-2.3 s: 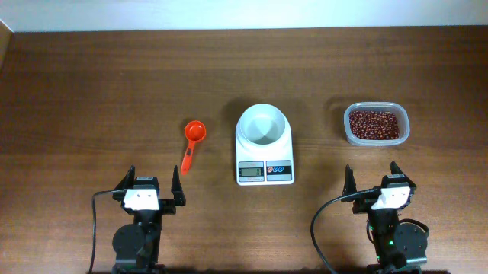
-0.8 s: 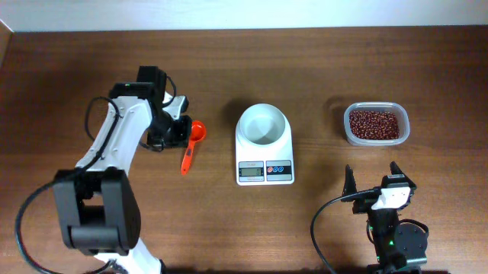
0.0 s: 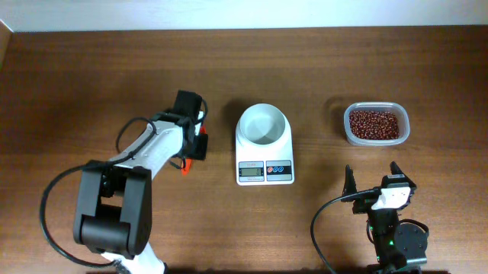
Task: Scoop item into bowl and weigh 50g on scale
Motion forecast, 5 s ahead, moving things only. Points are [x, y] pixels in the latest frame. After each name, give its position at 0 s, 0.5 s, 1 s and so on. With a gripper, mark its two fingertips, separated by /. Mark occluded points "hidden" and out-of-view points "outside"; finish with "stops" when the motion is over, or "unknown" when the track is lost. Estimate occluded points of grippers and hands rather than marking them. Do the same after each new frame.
orange measuring scoop: [193, 141] [196, 141] [193, 114] [212, 103] [242, 93] [257, 92] [260, 91] [383, 98] [404, 107] [393, 115] [381, 123]
robot's left gripper: [184, 151]/[201, 153] [194, 146]/[201, 147] [196, 115]/[200, 113] [222, 113]/[222, 108] [247, 102]/[247, 96] [264, 101]/[264, 95] [267, 102]/[267, 96] [247, 102]/[266, 90] [216, 132]/[246, 136] [210, 131]/[241, 136] [208, 129]/[240, 134]
robot's right gripper: [350, 167]/[390, 163] [350, 167]/[390, 163] [350, 167]/[390, 163] [352, 162]/[393, 153] [317, 101]/[336, 99] [246, 108]/[270, 105] [261, 101]/[261, 101] [394, 93]/[394, 93] [391, 114]/[391, 114] [381, 122]/[381, 122] [369, 111]/[402, 113]

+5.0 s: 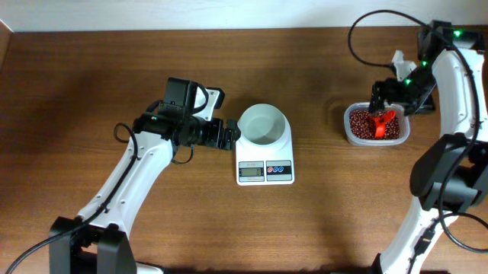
robot's left gripper: [208, 129]/[240, 134] [242, 159]/[242, 159] [274, 172]/[274, 172] [271, 174]/[271, 174] [270, 162]/[270, 162] [272, 169]/[272, 169] [270, 179]/[270, 179] [285, 170]/[285, 170] [214, 137]/[214, 137] [245, 149]/[245, 149] [238, 152]/[238, 152]

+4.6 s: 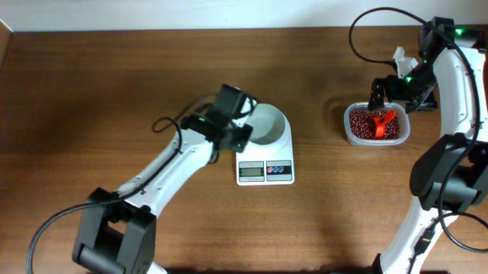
robot's left gripper: [239, 134]/[239, 134] [247, 166]/[247, 166] [270, 167]/[270, 167] [273, 168]/[273, 168] [271, 163]/[271, 163] [270, 169]/[270, 169] [269, 182]/[269, 182] [249, 124]/[249, 124] [148, 92]/[148, 92] [190, 133]/[190, 133] [277, 158]/[277, 158]

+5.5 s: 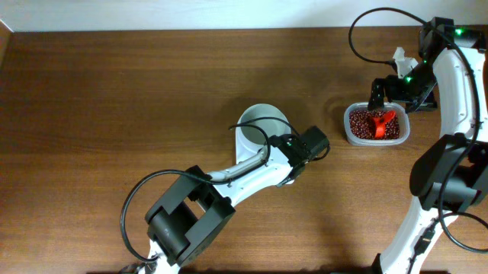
robot's left gripper: [273, 162]/[273, 162] [273, 167]/[273, 167] [269, 166]/[269, 166] [269, 171]/[269, 171] [275, 187]/[275, 187] [203, 103]/[203, 103] [125, 85]/[166, 78] [158, 130]/[194, 121] [166, 139]/[201, 129] stops
robot's right gripper: [369, 108]/[403, 110] [369, 108]/[403, 110] [369, 108]/[403, 110] [369, 108]/[403, 110] [369, 108]/[403, 110] [369, 108]/[403, 110] [369, 108]/[403, 110] [367, 96]/[400, 98] [406, 72]/[443, 79] [368, 99]/[402, 102] [374, 116]/[396, 119]

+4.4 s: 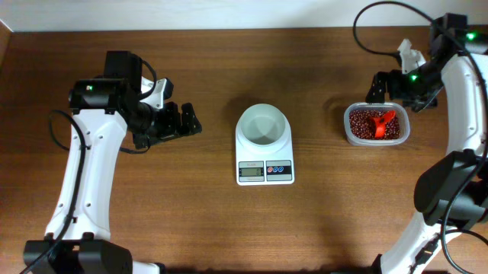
orange measuring scoop: [381, 123] [381, 123] [381, 124] [384, 121] [392, 117] [392, 119] [386, 122] [390, 117] [389, 111] [371, 105] [287, 98]
robot's right gripper: [368, 99]/[402, 103] [374, 113]/[400, 116] [383, 114]/[389, 115] [383, 120]/[383, 120] [390, 110]/[390, 110] [381, 117]/[381, 117] [391, 122]/[391, 122] [408, 121]/[408, 121] [417, 115]/[417, 115] [389, 108]/[389, 108] [306, 97]/[306, 97]

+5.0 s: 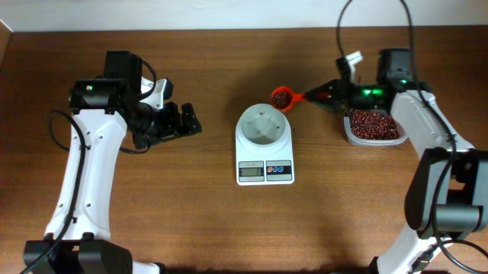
orange measuring scoop: [287, 98] [284, 109] [274, 114] hidden [352, 107] [361, 109] [373, 111] [386, 114] [380, 117] [374, 118] [381, 111]
robot's right gripper: [306, 97]/[306, 97] [300, 105]/[300, 105] [284, 112]/[285, 112] [269, 114]/[269, 114] [331, 100]/[331, 99] [399, 110]/[400, 110] [400, 109]/[400, 109] [394, 109]/[394, 109] [388, 114]/[388, 114] [378, 113]/[379, 113] [403, 112]/[403, 112]

